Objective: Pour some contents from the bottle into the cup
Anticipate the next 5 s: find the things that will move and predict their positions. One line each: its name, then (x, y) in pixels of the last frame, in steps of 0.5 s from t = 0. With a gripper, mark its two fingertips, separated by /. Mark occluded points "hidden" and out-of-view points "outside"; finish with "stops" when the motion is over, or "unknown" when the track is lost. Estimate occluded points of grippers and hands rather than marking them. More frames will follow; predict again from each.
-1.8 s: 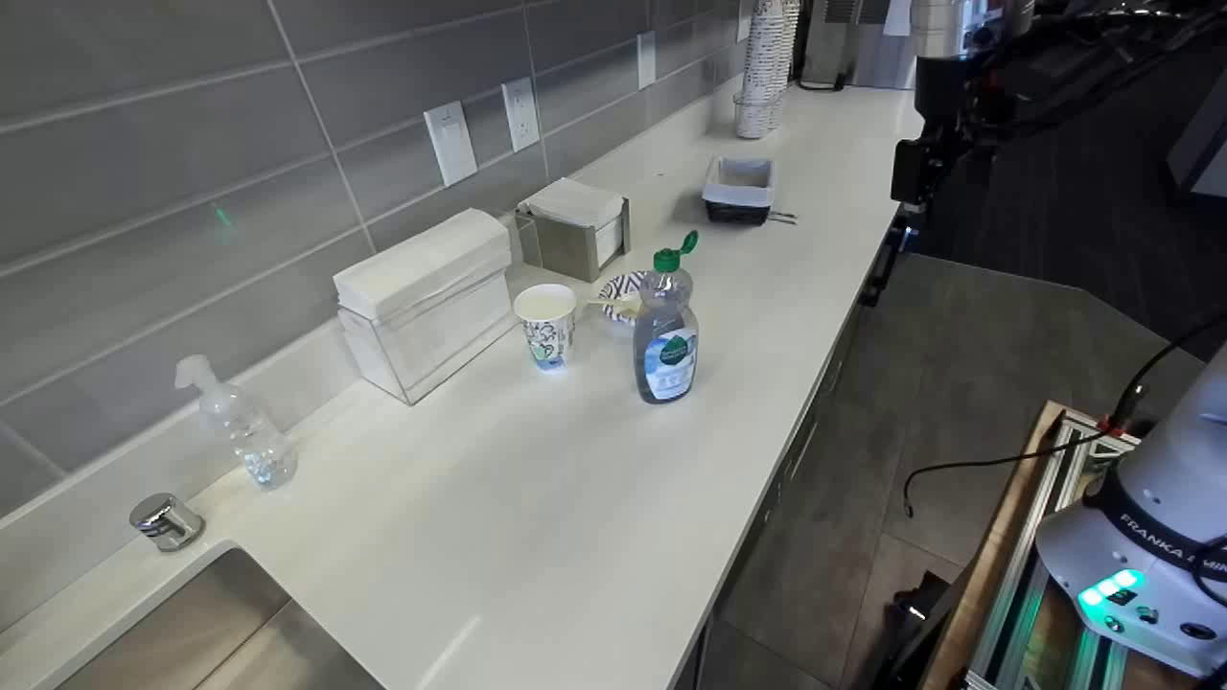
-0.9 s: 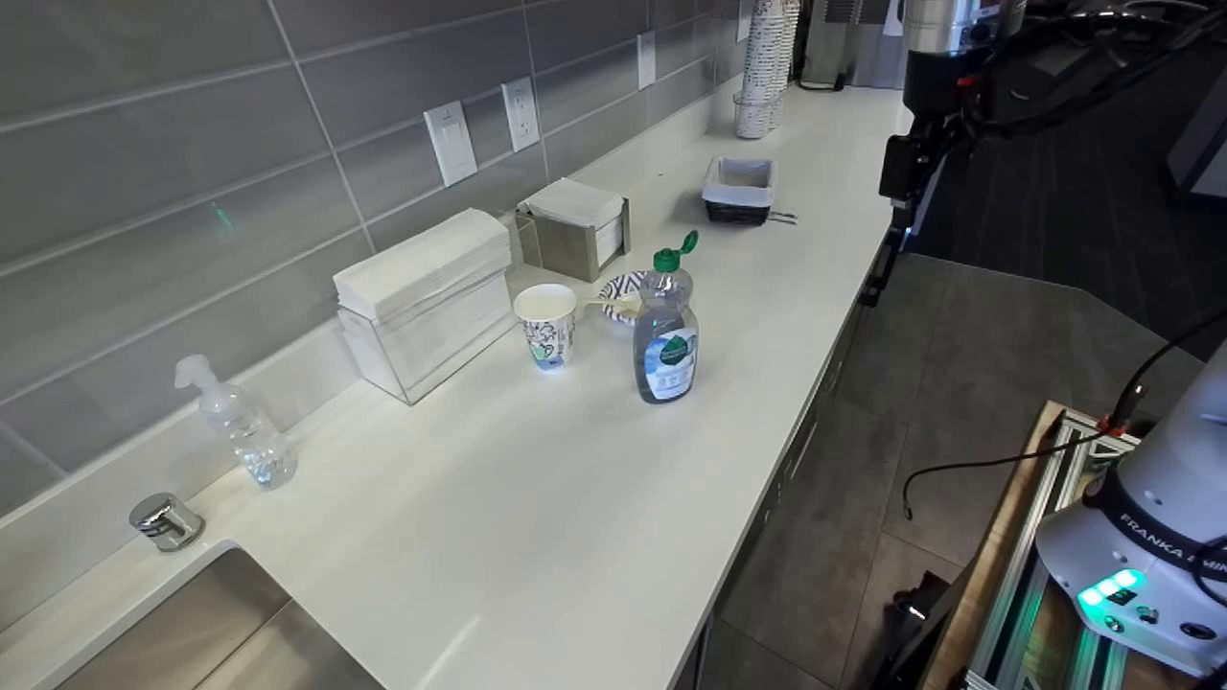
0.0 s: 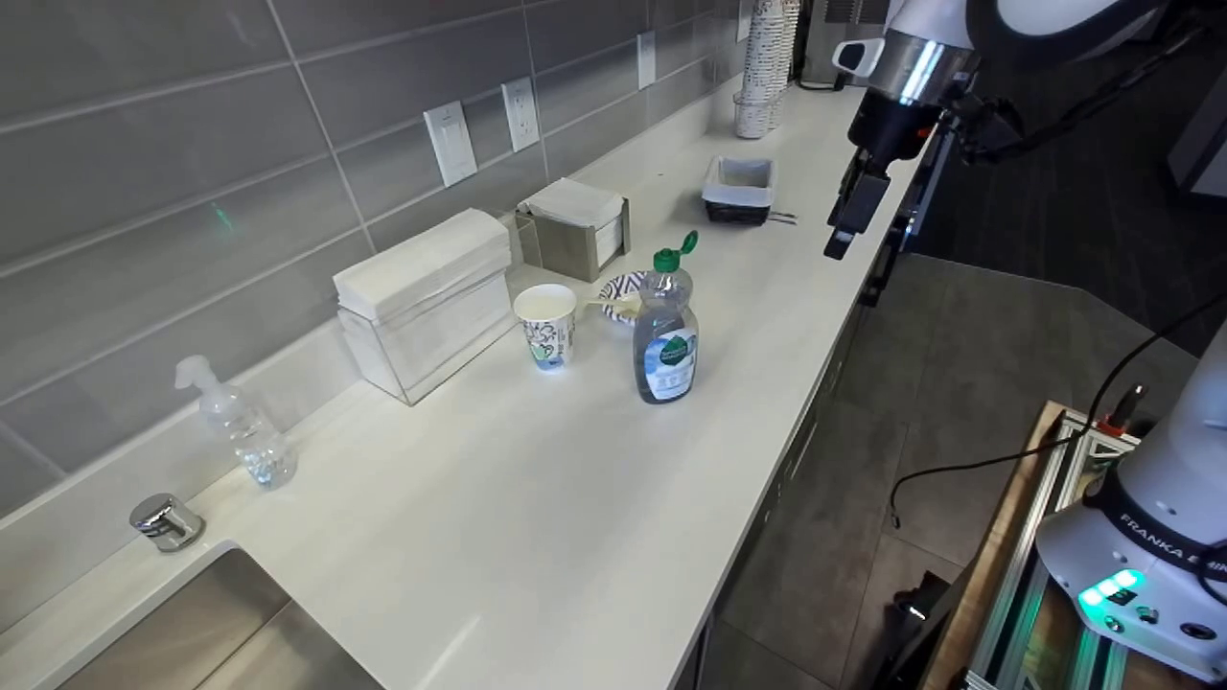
gripper: (835, 226)/(833, 256) (779, 253)/(803, 287) (770, 253)/(796, 288) (725, 229)/(748, 267) (704, 242)/(735, 276) (713, 252)/(765, 280) (718, 279)/(766, 308) (719, 277)/(768, 306) (714, 282)/(765, 312) (698, 279)/(744, 313) (676, 280)/(718, 314)

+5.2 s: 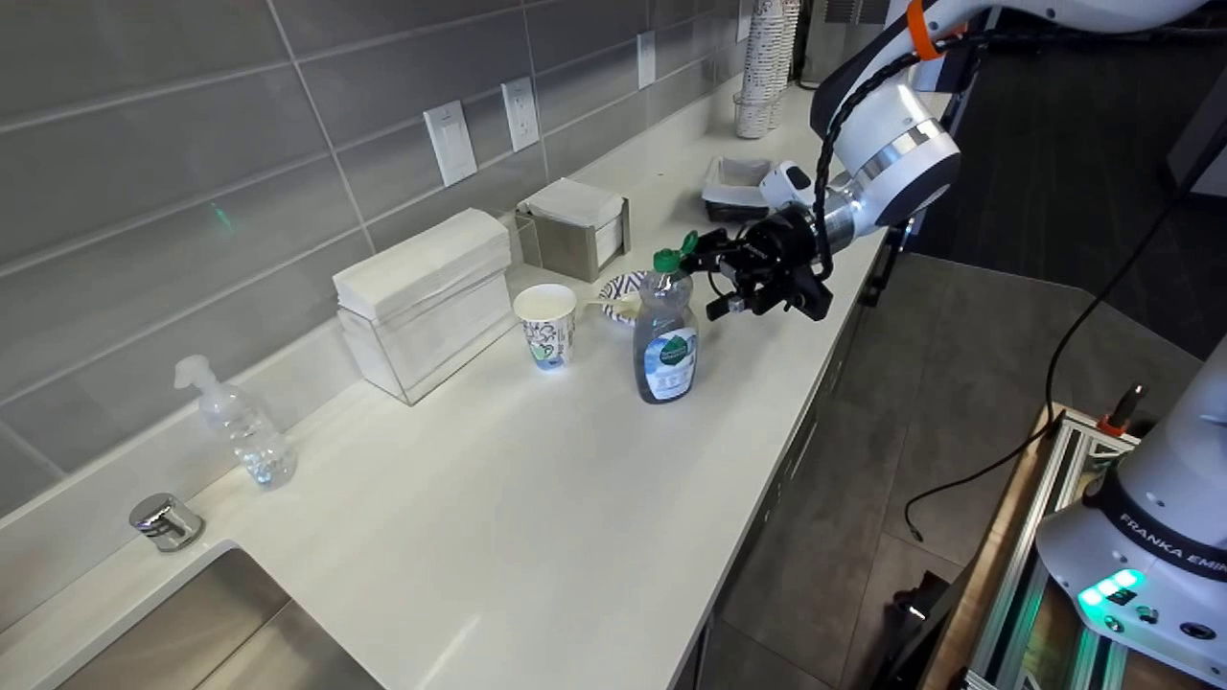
gripper: (669, 284)/(710, 318) (653, 292)/(687, 326) (636, 305)/(660, 332) (635, 309)/(649, 326) (634, 308)/(649, 326) (626, 294)/(643, 316) (626, 280)/(659, 319) (638, 286)/(667, 317) (649, 291)/(674, 318) (651, 305)/(666, 326) (655, 310)/(671, 332)

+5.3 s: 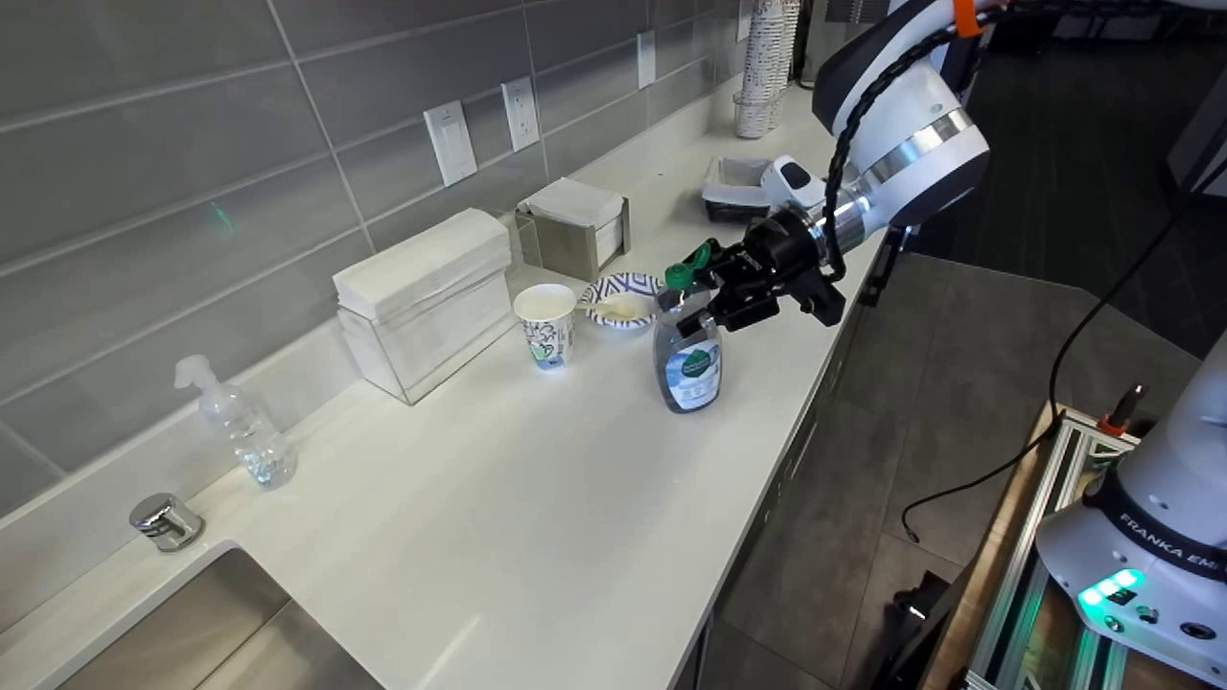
dish soap bottle with green cap: (686, 343) (688, 305) (658, 274) (648, 284) (638, 293) (639, 310) (645, 331) (637, 344) (629, 353) stops
gripper: (661, 312)/(680, 336) (656, 283)/(680, 308) (638, 247)/(659, 274) (630, 254)/(652, 280) (623, 264)/(645, 288) (621, 262)/(641, 283) (637, 292)/(659, 311) (629, 304)/(658, 328) (624, 296)/(668, 333) (637, 310)/(684, 350) (644, 330)/(692, 369)

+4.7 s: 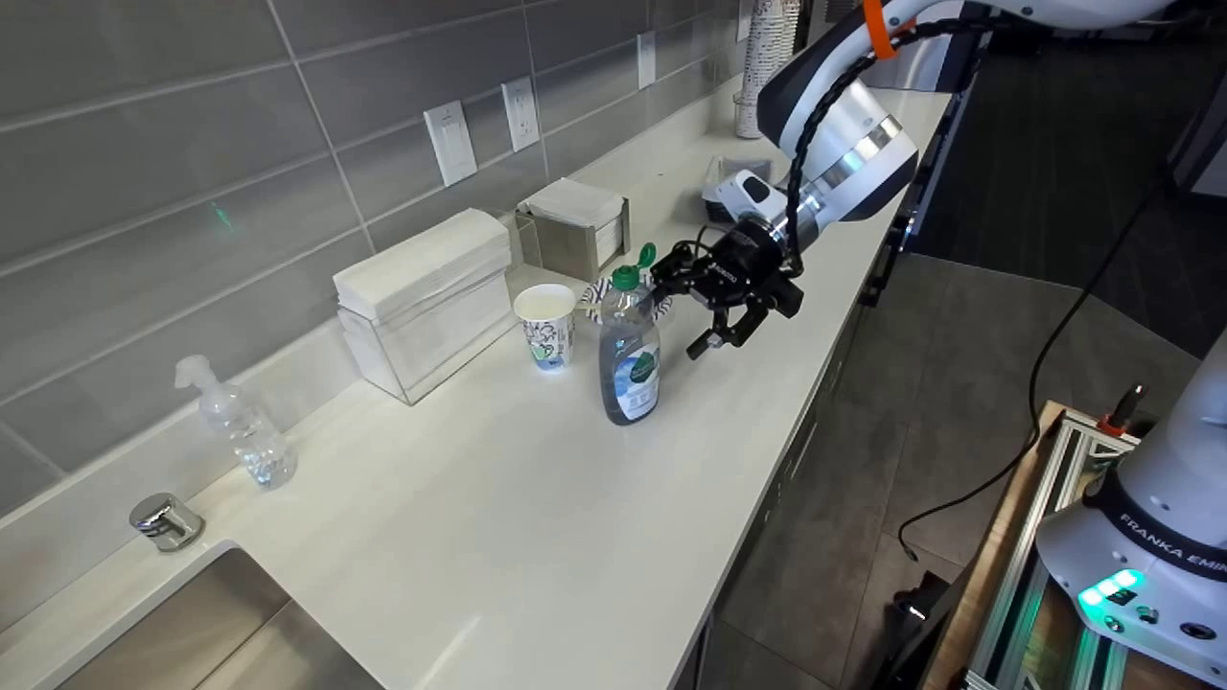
dish soap bottle with green cap: (629, 353) (625, 357) (625, 357) (624, 355) (626, 351) (632, 346) (637, 341) (664, 310) (688, 279) (711, 248) (706, 224)
patterned paper bowl: (629, 299) (625, 299) (625, 299) (611, 305) stops
gripper: (642, 318)/(690, 358) (640, 330)/(683, 367) (623, 319)/(662, 356) (608, 335)/(644, 369) (603, 352)/(629, 375) (604, 353)/(627, 373) (620, 342)/(643, 361) (660, 315)/(680, 334) (690, 290)/(711, 309) (695, 248)/(716, 265) (692, 223)/(712, 240)

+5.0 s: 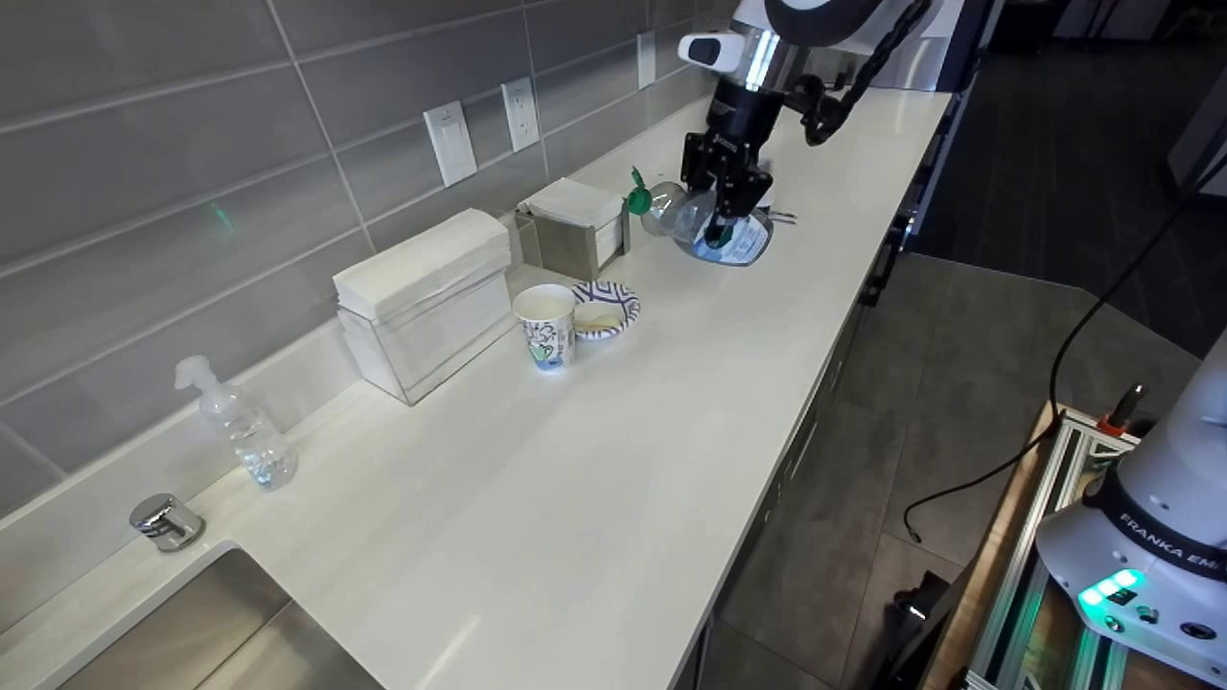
dish soap bottle with green cap: (706, 224) (700, 226) (701, 225) (699, 213) (676, 217) (647, 219) (628, 222) (617, 226) (623, 225) stops
gripper: (692, 223)/(712, 240) (685, 226)/(704, 243) (690, 225)/(711, 241) (696, 209)/(720, 222) (664, 218)/(686, 230) (640, 220)/(660, 232) (621, 220)/(640, 233) stops

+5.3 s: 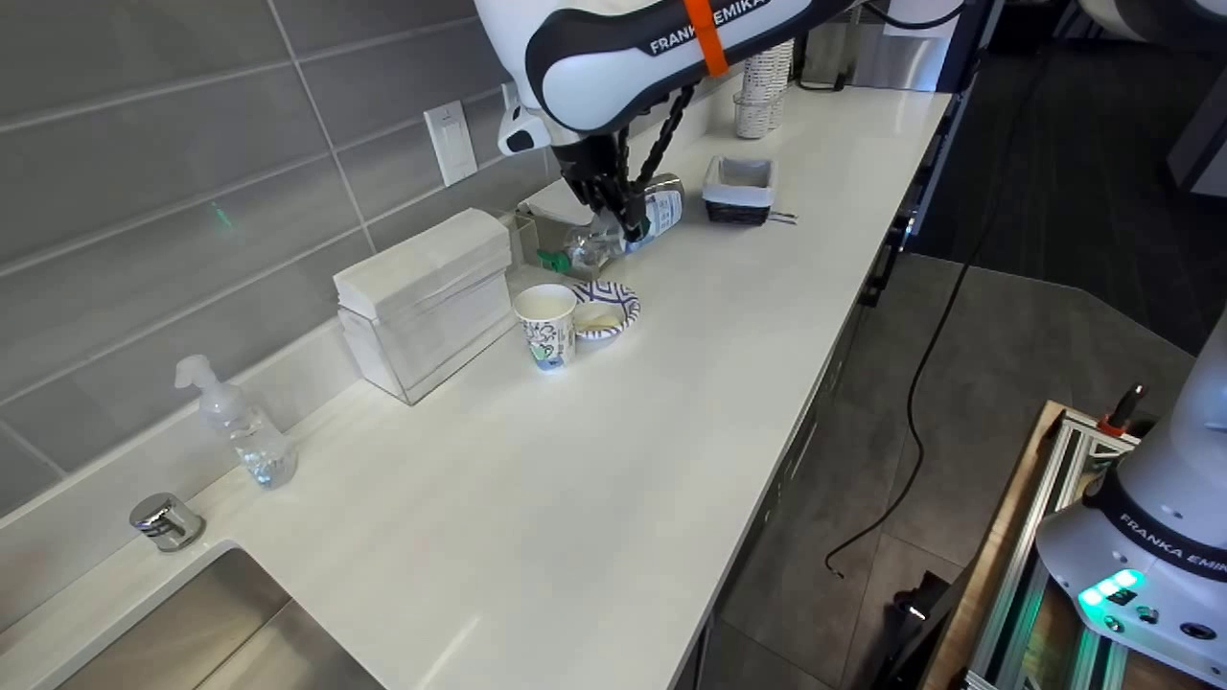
dish soap bottle with green cap: (623, 224) (624, 225) (609, 229) (590, 241) (597, 245) (623, 234) (628, 224) (628, 214) (624, 212) (606, 268) (587, 323)
gripper: (613, 225)/(634, 235) (613, 227)/(634, 237) (601, 229)/(623, 239) (582, 241)/(602, 253) (588, 245)/(607, 258) (610, 237)/(631, 250) (629, 221)/(654, 238) (611, 212)/(641, 234) (609, 214)/(640, 236) (572, 248)/(603, 273) (570, 332)/(595, 357)

